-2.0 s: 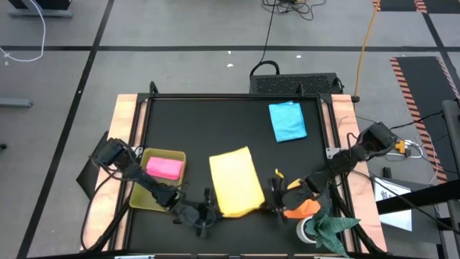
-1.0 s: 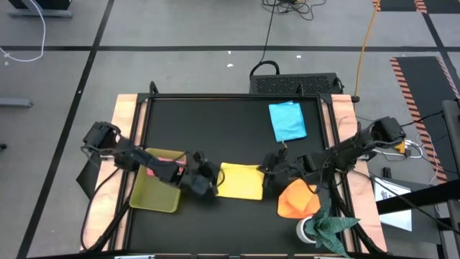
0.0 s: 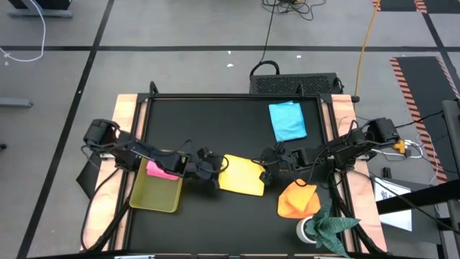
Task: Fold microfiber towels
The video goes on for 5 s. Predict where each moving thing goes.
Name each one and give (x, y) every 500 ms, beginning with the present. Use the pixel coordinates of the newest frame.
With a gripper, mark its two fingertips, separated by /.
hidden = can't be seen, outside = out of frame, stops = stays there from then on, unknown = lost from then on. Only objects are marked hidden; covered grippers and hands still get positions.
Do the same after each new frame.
left gripper: (224, 158)/(224, 160) (223, 159)/(223, 162) (223, 160)/(223, 163) (225, 160)/(225, 163) (228, 160)/(227, 163) (226, 156)/(226, 160) (229, 155)/(227, 161) (226, 158)/(226, 162) (231, 163)/(233, 170) (226, 167)/(231, 177) (221, 172)/(228, 184)
right gripper: (255, 160)/(255, 163) (255, 160)/(255, 163) (255, 160)/(255, 162) (254, 158)/(254, 160) (252, 158)/(254, 163) (251, 156)/(255, 161) (254, 160)/(254, 163) (261, 159)/(258, 166) (254, 171)/(255, 173) (253, 178)/(254, 184) (251, 184)/(253, 194)

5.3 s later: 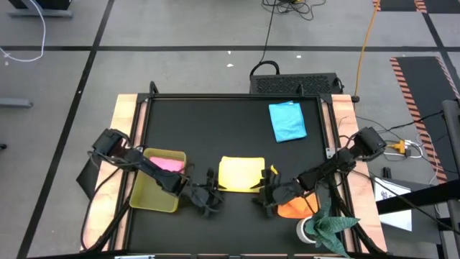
yellow microfiber towel: (241, 175) (241, 175) (241, 175) (240, 176) (240, 179) (240, 183) (239, 186) (237, 188) (235, 190) (237, 194) (236, 194)
left gripper: (218, 175)/(227, 189) (220, 172)/(226, 184) (223, 169)/(226, 179) (225, 166)/(225, 175) (228, 169)/(227, 177) (231, 172)/(230, 179) (230, 174)/(230, 180) (226, 175)/(225, 179) (224, 174)/(223, 177) (231, 169)/(230, 173) (225, 181)/(224, 185)
right gripper: (250, 188)/(252, 200) (253, 183)/(254, 196) (256, 179)/(257, 192) (259, 175)/(259, 188) (258, 175)/(257, 186) (256, 175)/(255, 185) (253, 178)/(252, 186) (248, 182)/(247, 190) (246, 187)/(245, 193) (253, 191)/(253, 194) (244, 185)/(245, 188)

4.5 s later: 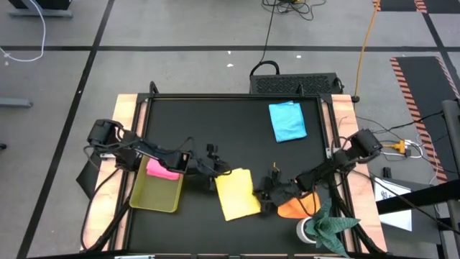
left gripper: (231, 169)/(230, 173) (225, 181)/(224, 185) (216, 180)/(215, 184) (222, 174)/(221, 180) (240, 174)/(237, 181) (243, 185)/(241, 191) (233, 189)/(232, 194) (230, 181)/(229, 187) (226, 193)/(224, 198) (225, 196)/(228, 208) (229, 201)/(230, 215)
right gripper: (253, 191)/(253, 194) (244, 185)/(245, 188) (250, 183)/(250, 189) (244, 175)/(242, 182) (246, 172)/(245, 179) (255, 173)/(254, 179) (257, 170)/(257, 176) (262, 181)/(262, 186) (263, 193)/(262, 199) (262, 197)/(263, 202) (259, 198)/(260, 202)

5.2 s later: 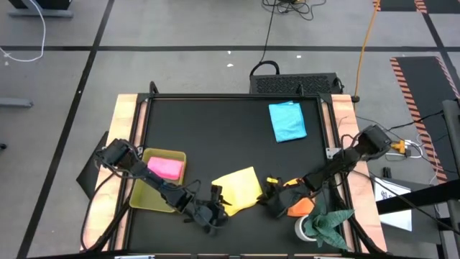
yellow microfiber towel: (237, 191) (238, 189) (238, 189) (238, 189) (238, 189) (238, 189) (238, 189) (238, 189) (238, 189) (236, 185) (235, 176)
left gripper: (232, 204)/(229, 218) (242, 194)/(237, 209) (247, 175)/(249, 187) (249, 173)/(252, 185) (240, 181)/(243, 194) (232, 189)/(234, 202) (230, 197)/(230, 210) (233, 199)/(233, 213) (234, 202)/(234, 210) (220, 183)/(220, 185) (213, 162)/(213, 164)
right gripper: (257, 198)/(257, 201) (252, 182)/(252, 184) (249, 176)/(250, 178) (249, 175)/(249, 177) (249, 174)/(249, 176) (249, 172)/(249, 175) (249, 172)/(249, 174) (249, 172)/(249, 174) (249, 172)/(249, 174) (249, 158)/(249, 160) (251, 149)/(251, 151)

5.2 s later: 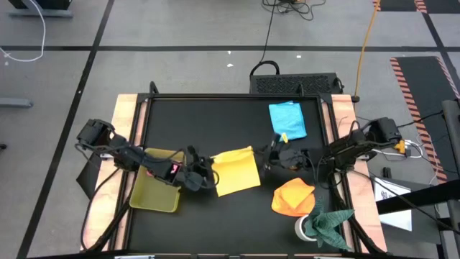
left gripper: (214, 158)/(214, 160) (218, 179)/(218, 181) (221, 185)/(219, 191) (229, 184)/(226, 193) (243, 172)/(244, 183) (243, 172)/(247, 184) (237, 180)/(239, 190) (231, 189)/(232, 197) (229, 189)/(229, 193) (220, 178)/(220, 181) (216, 150)/(216, 152)
right gripper: (252, 149)/(252, 151) (257, 171)/(257, 173) (257, 173)/(257, 175) (257, 173)/(257, 175) (254, 170)/(254, 172) (253, 168)/(253, 170) (253, 168)/(253, 170) (253, 168)/(253, 170) (253, 168)/(253, 170) (253, 165)/(253, 167) (253, 148)/(253, 150)

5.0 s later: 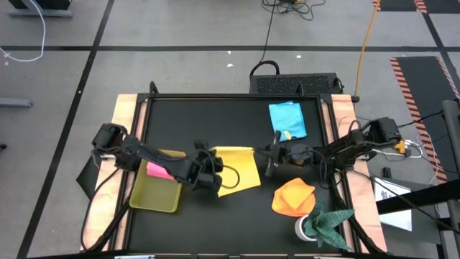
yellow microfiber towel: (236, 168) (236, 170) (235, 173) (236, 175) (237, 176) (237, 178) (236, 185) (235, 185) (236, 188) (238, 193) (239, 197)
left gripper: (216, 150)/(216, 152) (215, 152)/(215, 154) (221, 175)/(221, 177) (223, 186)/(223, 188) (225, 182)/(225, 189) (230, 172)/(231, 187) (227, 180)/(224, 193) (220, 180)/(218, 189) (223, 180)/(221, 187) (228, 179)/(226, 187) (233, 179)/(231, 186)
right gripper: (253, 148)/(253, 150) (252, 148)/(252, 150) (253, 168)/(253, 170) (258, 178)/(258, 181) (259, 178)/(261, 183) (257, 180)/(263, 186) (258, 179)/(262, 184) (249, 175)/(252, 178) (249, 179)/(251, 181) (252, 185)/(253, 187) (254, 190)/(255, 192)

